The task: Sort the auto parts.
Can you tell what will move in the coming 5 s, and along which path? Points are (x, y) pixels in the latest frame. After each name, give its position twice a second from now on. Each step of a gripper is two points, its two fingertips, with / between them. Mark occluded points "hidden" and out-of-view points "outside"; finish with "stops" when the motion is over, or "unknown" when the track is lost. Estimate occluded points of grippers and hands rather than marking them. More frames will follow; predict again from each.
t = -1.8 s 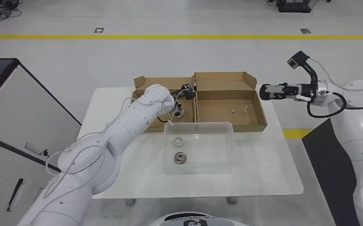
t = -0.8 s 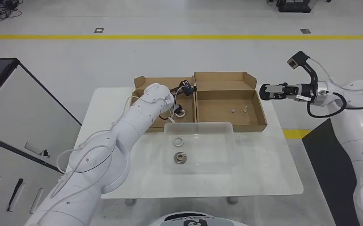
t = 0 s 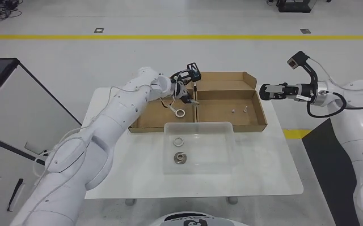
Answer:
robot's left gripper: (187, 81)/(197, 106) (193, 92)/(202, 124) (193, 104)/(203, 137) (187, 108)/(200, 140) (186, 120)/(196, 152) (188, 124)/(190, 157) (184, 137)/(184, 155) (184, 144)/(183, 161) (182, 146)/(182, 163) (182, 148)/(182, 166) (182, 146)/(182, 161)

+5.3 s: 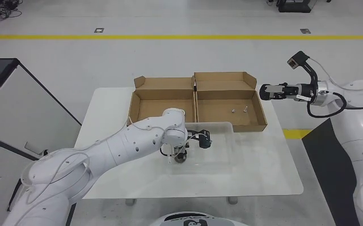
robot's left gripper: (182, 145)/(182, 160) (181, 147)/(181, 162) (180, 148)/(180, 164) (181, 148)/(180, 163) (181, 153)/(181, 159) (182, 150)/(182, 156) (182, 151)/(182, 157) (181, 148)/(182, 159) (180, 148)/(180, 159) (180, 149)/(180, 159) (182, 150)/(183, 155)

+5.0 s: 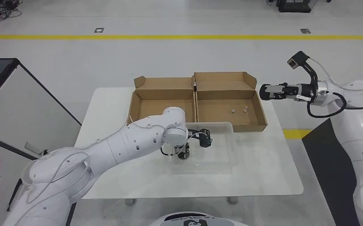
metal flange hub: (183, 153) (191, 147) (199, 142) (202, 137) (195, 135) (186, 129) (173, 124) (153, 120) (127, 113) (102, 106) (138, 116)
robot's left gripper: (182, 150)/(183, 155) (190, 142)/(190, 148) (202, 137)/(202, 143) (202, 134)/(203, 140) (195, 133)/(194, 139) (188, 123)/(186, 130) (174, 118)/(168, 127) (166, 116)/(158, 125) (142, 109)/(129, 118) (111, 99)/(94, 108) (143, 110)/(132, 118)

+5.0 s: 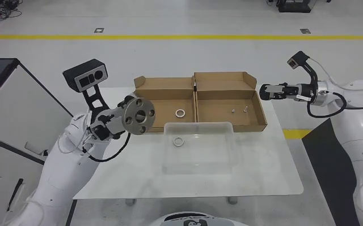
metal flange hub: (138, 116) (104, 107) (113, 112) (107, 115) (111, 113) (142, 115) (182, 108) (204, 100) (203, 93) (190, 92) (178, 97)
robot's left gripper: (143, 110)/(132, 118) (98, 98)/(80, 106) (126, 106)/(113, 114) (105, 107)/(88, 115) (101, 106)/(85, 115) (134, 111)/(121, 118) (183, 103)/(175, 108) (212, 95)/(211, 97) (203, 88)/(204, 89) (186, 91)/(188, 93) (175, 95)/(177, 98)

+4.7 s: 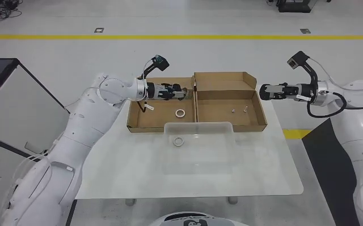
metal flange hub: (183, 94) (174, 99) (171, 106) (169, 110) (167, 112) (165, 114) stops
robot's left gripper: (180, 92)/(183, 94) (172, 97)/(175, 99) (167, 103)/(170, 106) (167, 108)/(170, 111) (163, 108)/(166, 112) (162, 110)/(165, 114) (162, 111)/(165, 115) (159, 96)/(173, 114) (171, 85)/(182, 105) (174, 85)/(185, 104) (174, 85)/(179, 114)

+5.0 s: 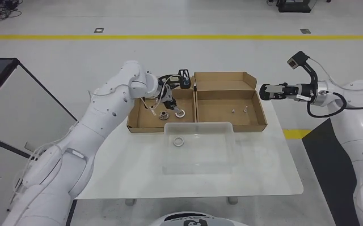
robot's left gripper: (174, 85)/(179, 114) (183, 99)/(184, 127) (183, 134)/(183, 134) (183, 139)/(183, 140) (180, 139)/(180, 140) (179, 140)/(179, 140) (179, 142)/(179, 143) (181, 147)/(181, 147) (183, 148)/(183, 148) (181, 133)/(180, 155) (182, 137)/(181, 148)

